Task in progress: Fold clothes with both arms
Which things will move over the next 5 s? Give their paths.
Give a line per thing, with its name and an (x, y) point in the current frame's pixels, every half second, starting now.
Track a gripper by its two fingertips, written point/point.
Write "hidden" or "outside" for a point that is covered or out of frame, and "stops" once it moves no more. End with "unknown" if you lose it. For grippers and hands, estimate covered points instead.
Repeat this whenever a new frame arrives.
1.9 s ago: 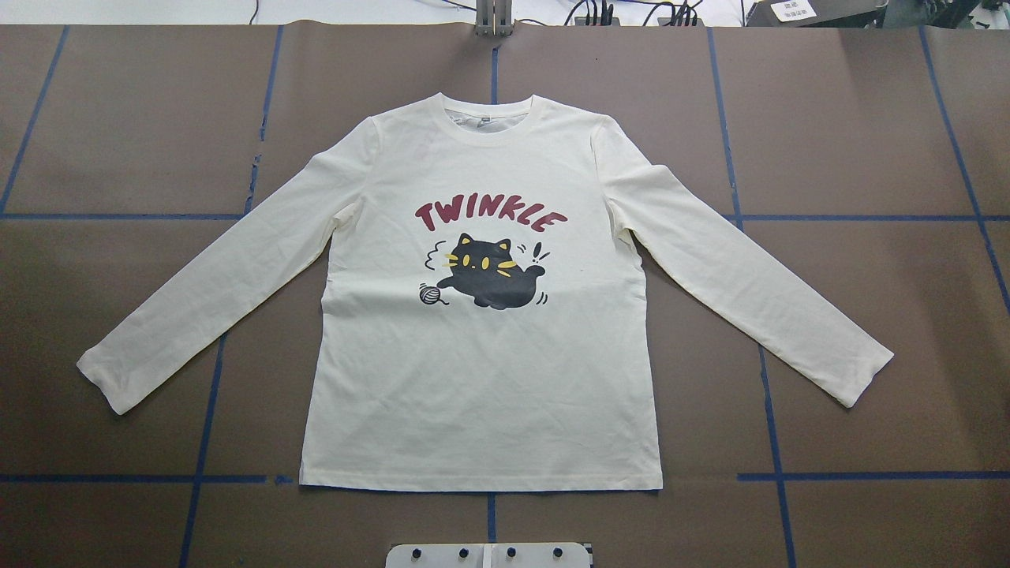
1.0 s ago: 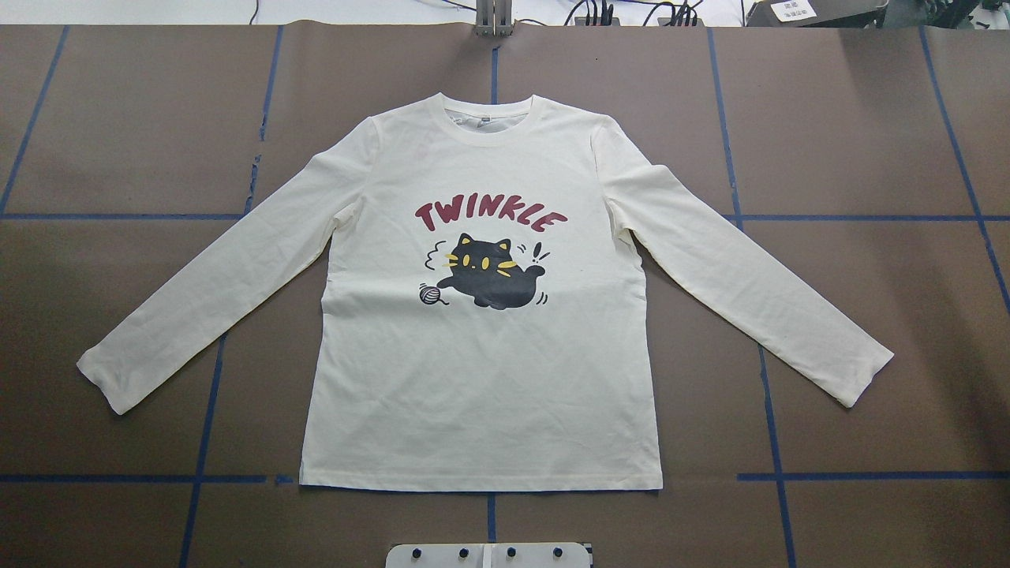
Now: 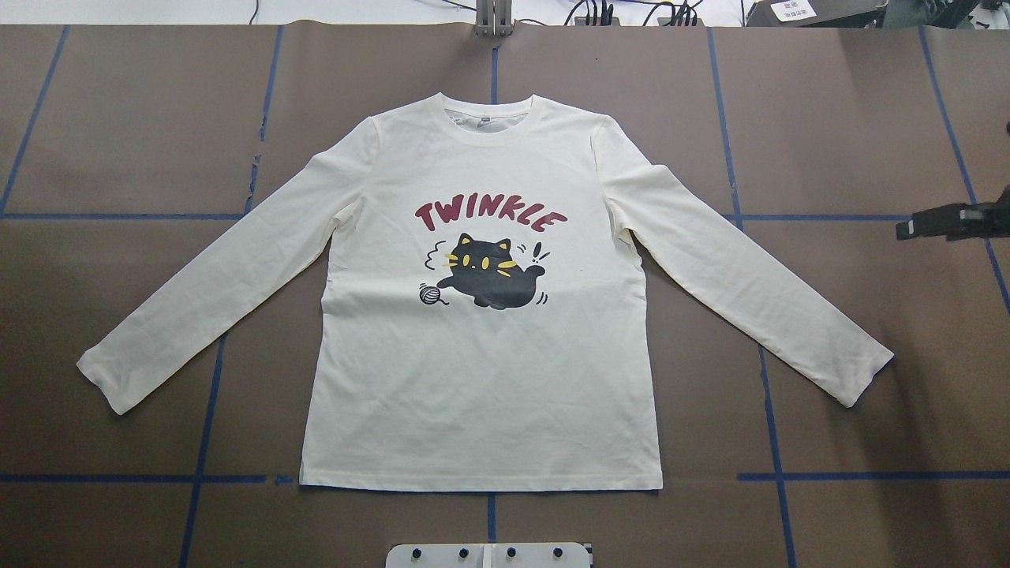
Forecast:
white long-sleeve cat shirt: (483, 297) (483, 297) (483, 297) (483, 297) (483, 297) (483, 297) (479, 296) (468, 292) (452, 292) (445, 298) (443, 300)
robot's right gripper: (903, 230)/(954, 230) (873, 317)/(914, 318) (866, 345)/(904, 344) (866, 351)/(900, 350) (870, 354)/(896, 353) (875, 352)/(876, 352) (837, 317)/(838, 317) (740, 194)/(740, 194) (601, 75)/(602, 75) (434, 143)/(435, 143) (365, 184)/(368, 184)

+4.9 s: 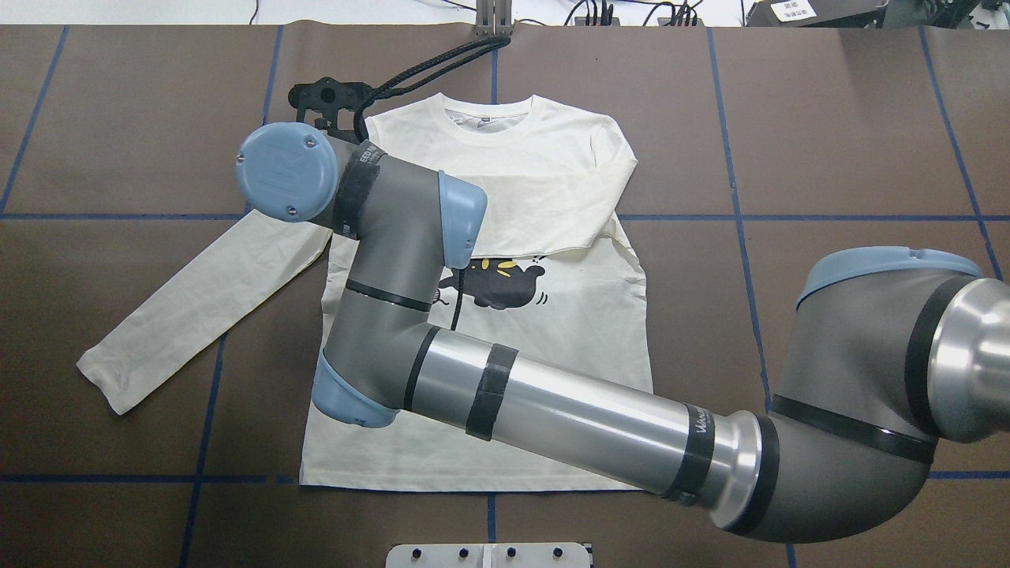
robot's left gripper: outside outside outside (12, 144)/(64, 168) (65, 226)/(116, 250) (83, 305)/(129, 335) (90, 349)/(132, 384) (100, 366)/(140, 402) (114, 380)/(141, 405) (122, 391)/(131, 399) (123, 371)/(124, 372)
robot's right gripper: (370, 183)/(371, 183) (336, 173)/(371, 175) (373, 126)/(437, 129) (539, 113)/(602, 106) (760, 152)/(820, 133) (923, 225)/(984, 201) (988, 262)/outside stops

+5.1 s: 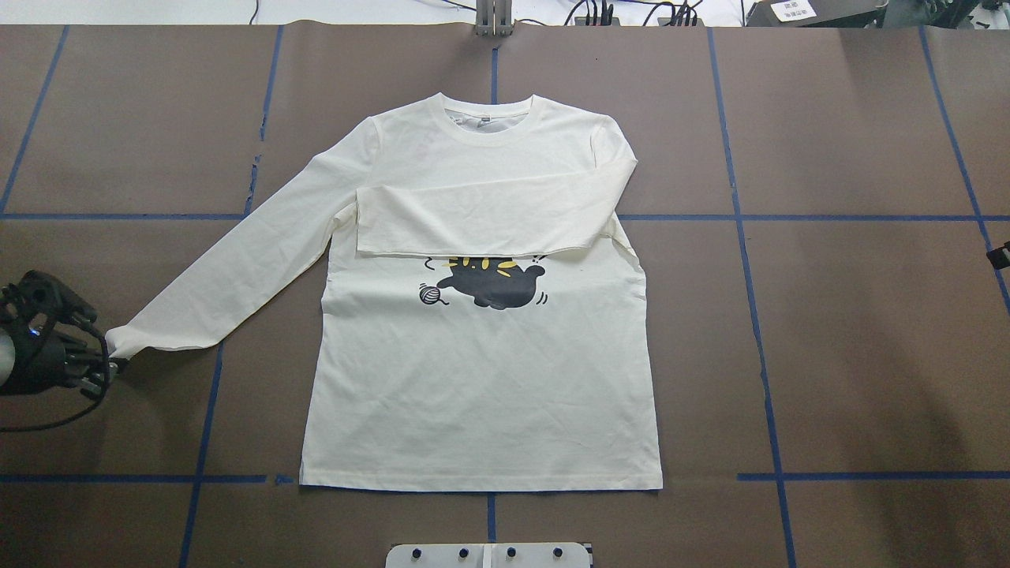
white long-sleeve cat shirt: (450, 297) (461, 295) (474, 296) (481, 299) stops
robot's left gripper: (125, 359)/(127, 360) (195, 219)/(197, 221) (313, 109)/(315, 110) (457, 117)/(459, 118) (529, 180)/(532, 180) (570, 184)/(576, 185) (561, 191)/(611, 198) (454, 149)/(513, 163) (283, 76)/(336, 105) (179, 45)/(228, 83) (173, 45)/(222, 83)
robot's right gripper: (994, 261)/outside (993, 261)/outside (992, 257)/outside (996, 254)/outside (998, 253)/outside (998, 254)/outside (990, 242)/outside (907, 179)/(963, 157) (723, 167)/(783, 149) (601, 193)/(662, 174) (565, 222)/(620, 198)

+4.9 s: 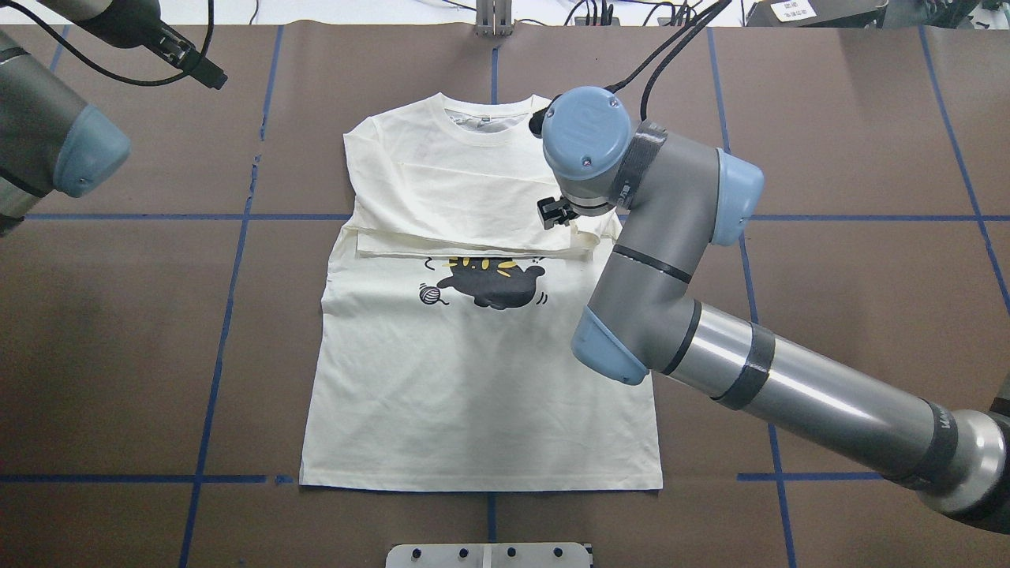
robot's left gripper: (173, 45)/(222, 83) (171, 49)/(220, 87) (170, 52)/(219, 89) (175, 52)/(224, 88) (180, 52)/(231, 85) (182, 138)/(238, 159) (225, 251)/(285, 259) (276, 379)/(333, 373) (287, 442)/(321, 437) (284, 454)/(315, 450) (291, 469)/(318, 467)
robot's right gripper: (567, 218)/(623, 195) (559, 234)/(610, 210) (572, 237)/(620, 211) (608, 222)/(657, 194) (660, 209)/(712, 179) (636, 222)/(698, 210) (621, 310)/(684, 318) (632, 400)/(696, 417) (635, 408)/(698, 426) stops

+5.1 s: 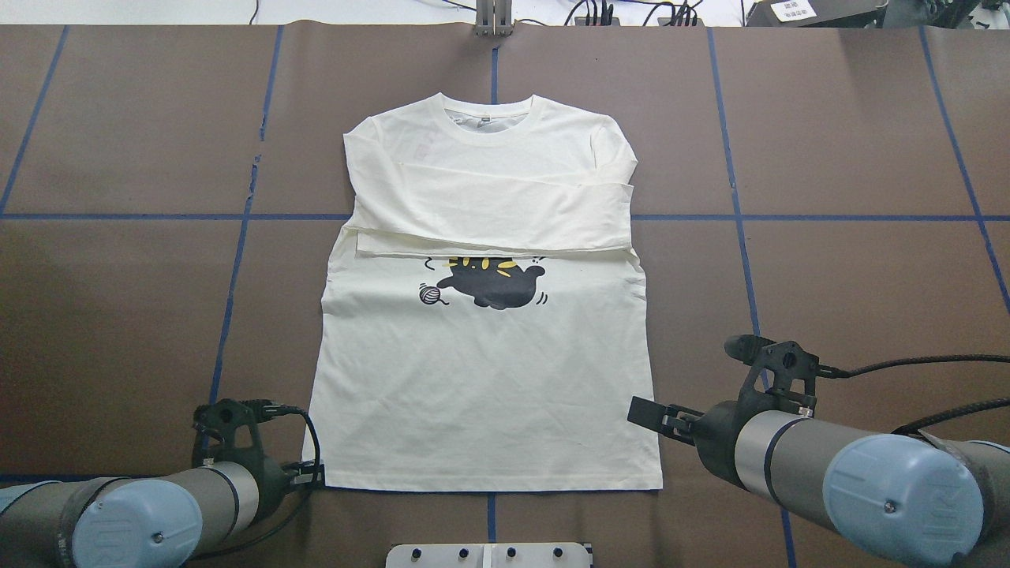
robot's left gripper: (291, 470)/(318, 468) (300, 473)/(312, 472) (308, 482)/(310, 482) (313, 483)/(314, 483) (329, 472)/(330, 472) stops
robot's right gripper: (635, 408)/(699, 426) (636, 408)/(699, 426) (639, 408)/(703, 426) (640, 409)/(703, 428) (644, 431)/(687, 447) (647, 447)/(689, 463) (644, 464)/(686, 479) (645, 469)/(680, 481) (646, 473)/(677, 484) (650, 479)/(668, 485) (655, 475)/(655, 476)

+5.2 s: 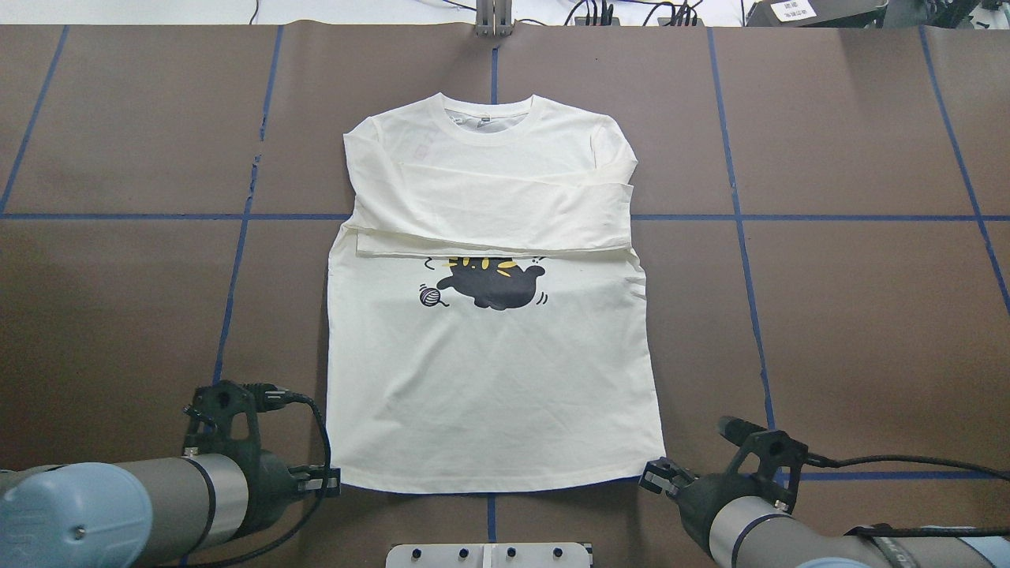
white long-sleeve cat shirt: (489, 303) (494, 332) (491, 313) (487, 288) (485, 268) stops
robot's left gripper: (328, 472)/(329, 472) (263, 476)/(264, 476) (270, 374)/(271, 374) (267, 206)/(268, 206) (308, 161)/(308, 161) (327, 157)/(327, 157) (334, 173)/(341, 175) (314, 189)/(361, 198) (306, 294)/(360, 304) (308, 334)/(352, 340) (324, 350)/(353, 355)
robot's right gripper: (661, 466)/(661, 466) (728, 484)/(728, 485) (711, 407)/(711, 407) (683, 259)/(683, 259) (670, 196)/(670, 196) (649, 190)/(649, 190) (643, 201)/(647, 202) (631, 179)/(678, 185) (635, 170)/(693, 174) stops

